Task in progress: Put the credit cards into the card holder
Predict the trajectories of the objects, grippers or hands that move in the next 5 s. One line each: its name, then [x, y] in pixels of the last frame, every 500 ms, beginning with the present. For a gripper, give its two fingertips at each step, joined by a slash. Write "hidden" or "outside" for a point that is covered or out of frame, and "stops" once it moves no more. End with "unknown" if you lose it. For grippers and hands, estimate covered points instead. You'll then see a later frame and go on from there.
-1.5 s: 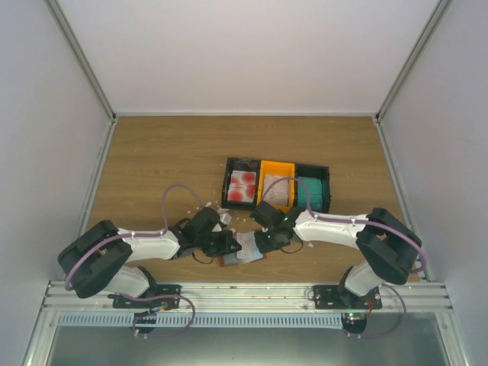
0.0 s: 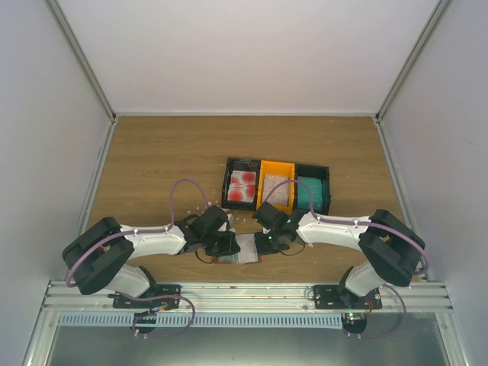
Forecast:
white card with pale pink pattern: [246, 249] [245, 249] [243, 249] [242, 248] [241, 248] [240, 247] [239, 243] [231, 242] [227, 244] stops
robot's left gripper: [238, 250]/[239, 250] [235, 250]/[235, 250] [231, 248]/[235, 247] [234, 251]/[234, 251] [234, 251]/[234, 251] [232, 250]/[235, 250] [226, 241]/[232, 240] [222, 247]/[226, 246] [217, 239]/[219, 238] [213, 226]/[221, 224] [215, 209]/[224, 206]
robot's right gripper: [260, 250]/[261, 250] [250, 244]/[259, 243] [248, 246]/[256, 244] [246, 247]/[253, 246] [243, 250]/[250, 249] [242, 251]/[243, 251] [247, 245]/[253, 244] [230, 243]/[240, 241] [223, 248]/[233, 245] [237, 206]/[246, 202] [246, 177]/[255, 171]

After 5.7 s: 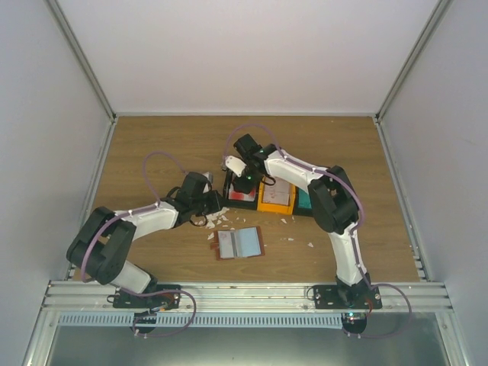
white card with red circles: [237, 186] [239, 185] [239, 185] [236, 184] [235, 184] [238, 184] [240, 181] [239, 193] [235, 204] [231, 218] [232, 228]
robot's left gripper: [222, 202]/[225, 201] [223, 202]/[226, 201] [224, 201]/[227, 200] [225, 201]/[227, 200] [223, 197]/[226, 196] [222, 196]/[225, 195] [219, 190]/[228, 188] [232, 197]/[238, 194] [235, 198]/[235, 198] [229, 216]/[229, 216] [227, 241]/[228, 241]
robot's right gripper: [236, 191]/[241, 184] [237, 194]/[241, 188] [237, 192]/[239, 188] [238, 199]/[240, 195] [238, 201]/[241, 197] [240, 189]/[241, 188] [242, 174]/[243, 173] [241, 191]/[241, 191] [243, 195]/[244, 195] [250, 211]/[261, 210] [250, 245]/[264, 241]

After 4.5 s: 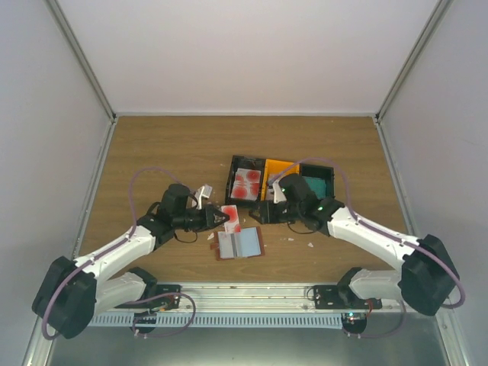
white card with red circles: [231, 219] [232, 229] [232, 239] [235, 242] [239, 243] [243, 243] stops
robot's left gripper: [228, 218]/[229, 218] [227, 241]/[228, 241] [229, 239]/[230, 239] [232, 241]/[232, 241] [235, 244]/[235, 244] [238, 241]/[238, 241] [242, 242]/[244, 241] [237, 245]/[243, 243] [233, 245]/[243, 242] [233, 246]/[236, 245] [235, 246]/[237, 245]
robot's right gripper: [250, 213]/[261, 213] [250, 246]/[263, 241] [254, 246]/[262, 243] [255, 246]/[262, 244] [256, 246]/[261, 244] [256, 246]/[261, 244] [256, 246]/[261, 244] [254, 245]/[258, 244] stops

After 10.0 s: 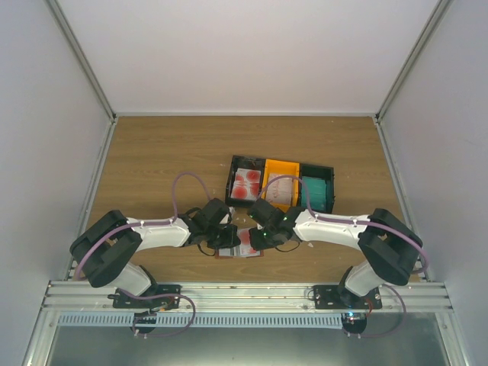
white card with red circles: [247, 242] [247, 242] [247, 242] [246, 241] [244, 240] [245, 240] [246, 240] [244, 240] [245, 237] [243, 236] [237, 238]
robot's left gripper: [238, 242]/[239, 242] [238, 242]/[239, 242] [238, 242]/[239, 242] [238, 242]/[239, 242] [238, 242]/[239, 242] [238, 242]/[239, 242] [238, 243]/[239, 242] [239, 242]/[239, 242] [231, 239]/[239, 238] [220, 231]/[231, 228] [213, 228]/[224, 224]
robot's right gripper: [251, 244]/[257, 243] [251, 245]/[259, 243] [252, 244]/[256, 244] [247, 243]/[253, 243] [246, 242]/[249, 242] [247, 241]/[252, 241] [248, 241]/[254, 241] [246, 243]/[249, 243] [251, 238]/[253, 238] [241, 239]/[249, 237] [228, 240]/[237, 237]

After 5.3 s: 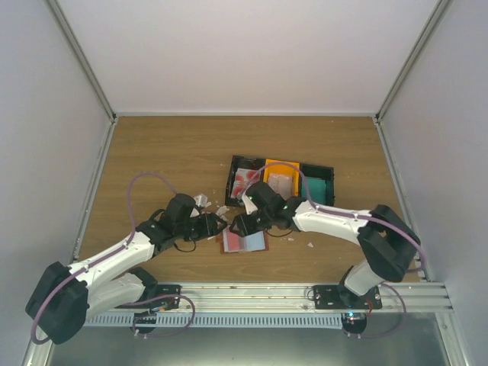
robot's left gripper: [214, 228]/[226, 224] [213, 224]/[227, 219] [219, 213]/[231, 208] [219, 206]/[229, 202] [222, 200]/[228, 197] [223, 200]/[227, 198] [224, 201]/[227, 199] [225, 200]/[229, 198] [224, 199]/[228, 198] [223, 198]/[227, 196] [222, 196]/[228, 193]
robot's right gripper: [231, 229]/[240, 226] [257, 186]/[268, 181] [275, 185]/[281, 182] [270, 181]/[278, 176] [241, 184]/[247, 176] [240, 189]/[246, 180] [239, 191]/[244, 183] [235, 189]/[239, 183] [236, 197]/[239, 191] [237, 192]/[238, 191] [240, 178]/[240, 177]

